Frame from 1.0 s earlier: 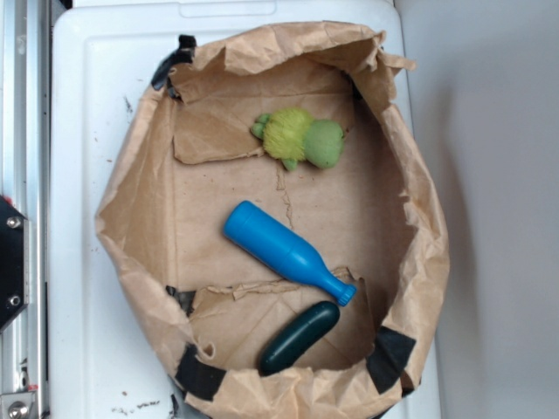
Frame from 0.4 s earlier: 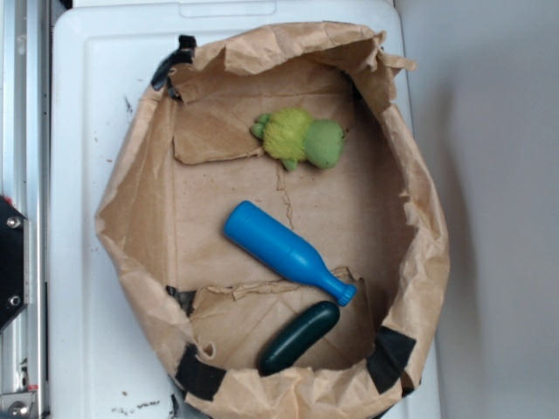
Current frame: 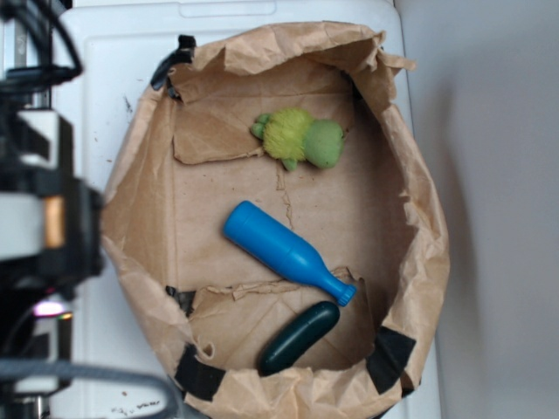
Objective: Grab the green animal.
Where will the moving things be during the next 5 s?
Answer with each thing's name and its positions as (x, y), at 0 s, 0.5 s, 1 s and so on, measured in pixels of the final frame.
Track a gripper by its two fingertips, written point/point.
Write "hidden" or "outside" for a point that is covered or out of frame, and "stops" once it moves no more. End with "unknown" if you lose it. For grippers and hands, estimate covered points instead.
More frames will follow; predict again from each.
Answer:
black robot gripper: outside (127, 165)/(197, 178) (218, 127)/(284, 150) (173, 110)/(240, 127) (164, 108)/(231, 124) (249, 142)/(319, 151) (272, 146)/(342, 154) (279, 144)/(348, 152) (286, 141)/(355, 149) (304, 130)/(367, 135) (310, 131)/(370, 135)

